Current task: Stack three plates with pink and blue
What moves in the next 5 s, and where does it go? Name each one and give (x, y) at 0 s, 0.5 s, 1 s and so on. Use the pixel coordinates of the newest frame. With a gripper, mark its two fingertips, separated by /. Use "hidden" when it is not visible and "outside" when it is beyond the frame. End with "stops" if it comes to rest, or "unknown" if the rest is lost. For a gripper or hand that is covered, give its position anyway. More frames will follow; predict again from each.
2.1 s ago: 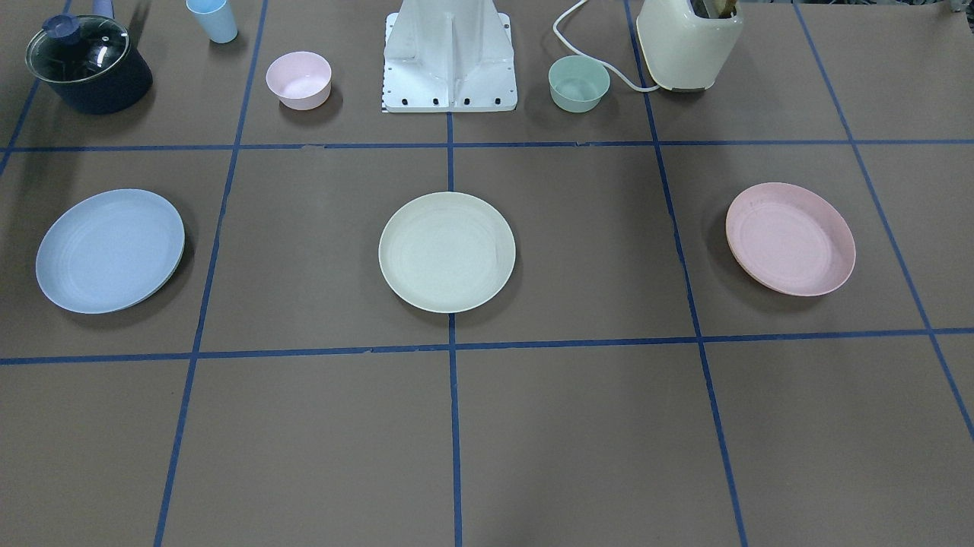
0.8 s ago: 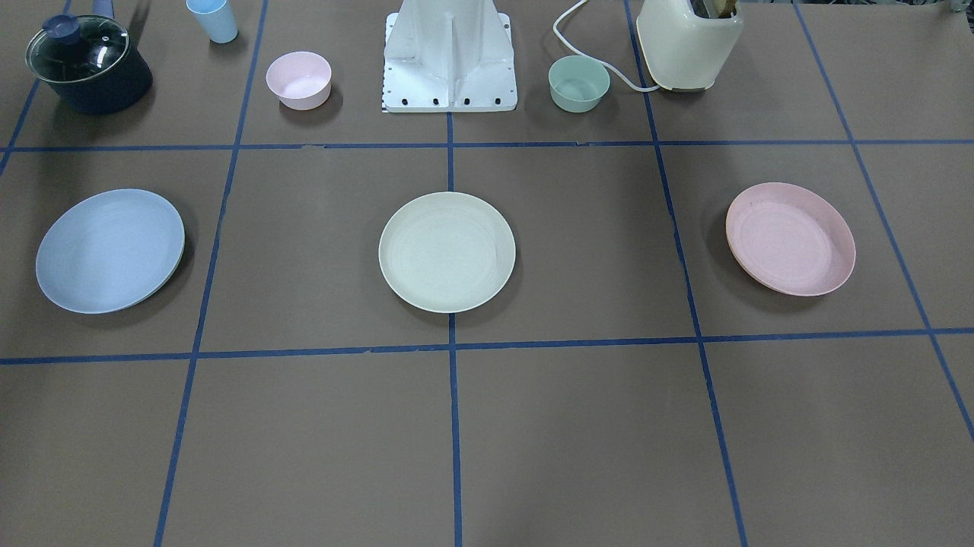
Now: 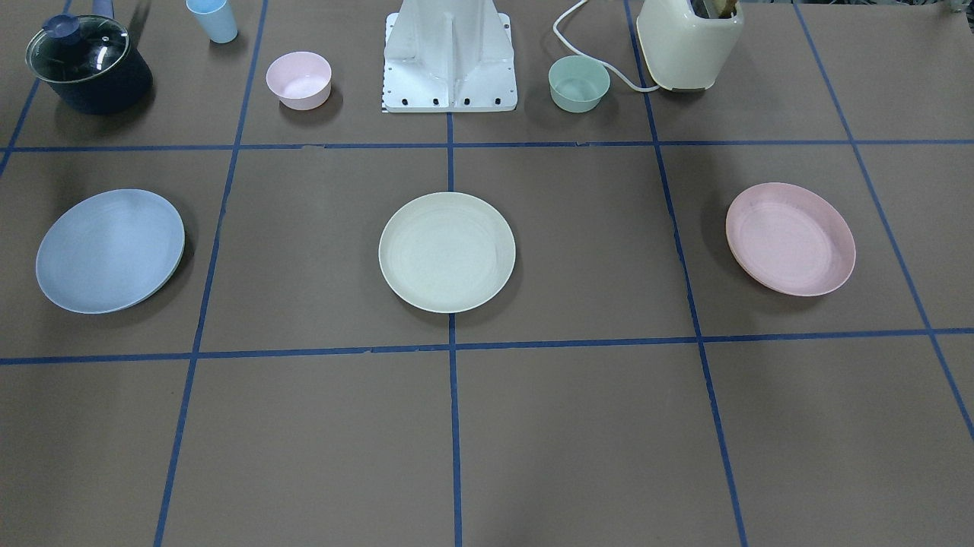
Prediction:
pink plate: (790, 239) (790, 239) (790, 239) (790, 239) (775, 237) (768, 238) (759, 244) (642, 266) (524, 288) (492, 272) (460, 255)
robot's left gripper: outside outside/(939, 217) (904, 250)/(858, 240) (852, 251)/(823, 245) (835, 246)/(833, 246) (829, 247)/(828, 246) (823, 258)/(822, 257) (762, 290)/(761, 289) (603, 287)/(601, 287) (531, 258)/(529, 258) (516, 245)/(514, 244)

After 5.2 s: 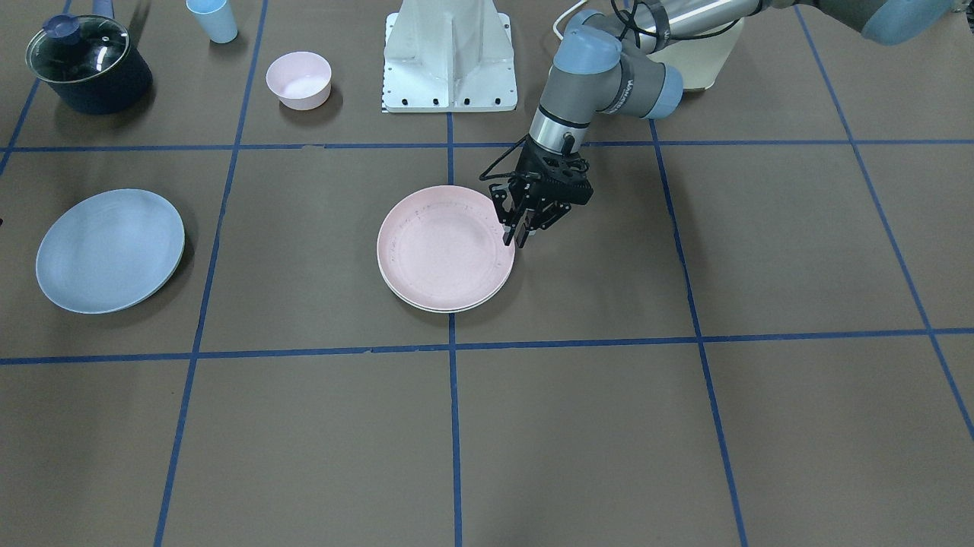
blue plate: (110, 251) (110, 251) (110, 251) (110, 251) (110, 251) (129, 254) (161, 260) (242, 267) (365, 269) (416, 249) (447, 239)
robot's left gripper: (516, 243)/(511, 242) (569, 220)/(518, 205) (725, 236)/(665, 216) (798, 242)/(735, 222) (800, 242)/(736, 222) (800, 242)/(736, 222) (799, 242)/(736, 222) (804, 242)/(740, 222) (876, 252)/(806, 230) (934, 264)/(859, 241) (936, 264)/(861, 242)
robot's right gripper: outside (15, 235)/outside (64, 235)/(3, 244) (70, 248)/(24, 255) (61, 254)/(29, 258) (60, 256)/(41, 259) (73, 253)/(71, 253) (151, 276)/(149, 277) (321, 260)/(319, 260) (383, 234)/(380, 234) (386, 226)/(384, 226)

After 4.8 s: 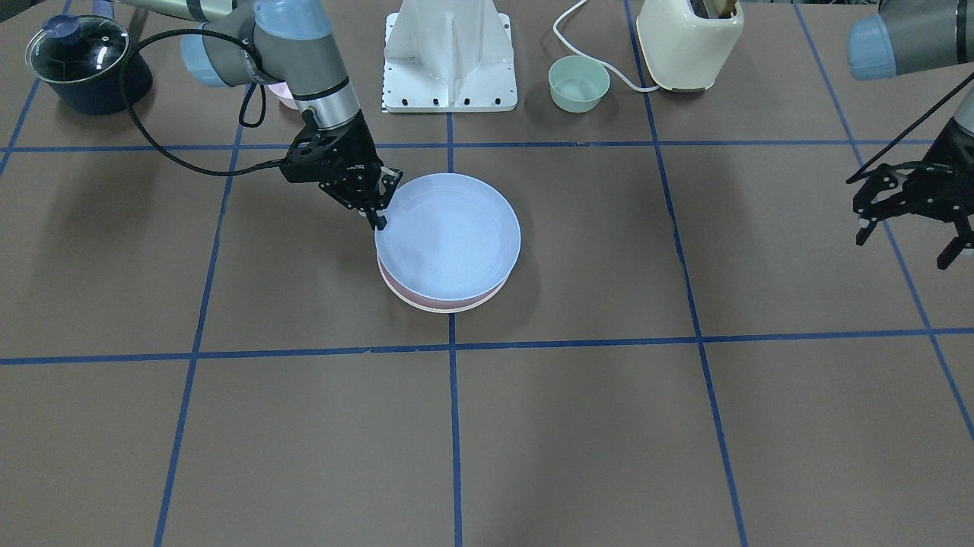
robot's left gripper: (936, 264)/(861, 242) (936, 264)/(862, 242) (939, 260)/(865, 239) outside/(938, 234) outside outside outside outside outside outside outside
robot's right gripper: (385, 229)/(382, 229) (396, 222)/(378, 222) (366, 244)/(311, 243) (197, 280)/(121, 287) outside outside outside outside outside outside outside

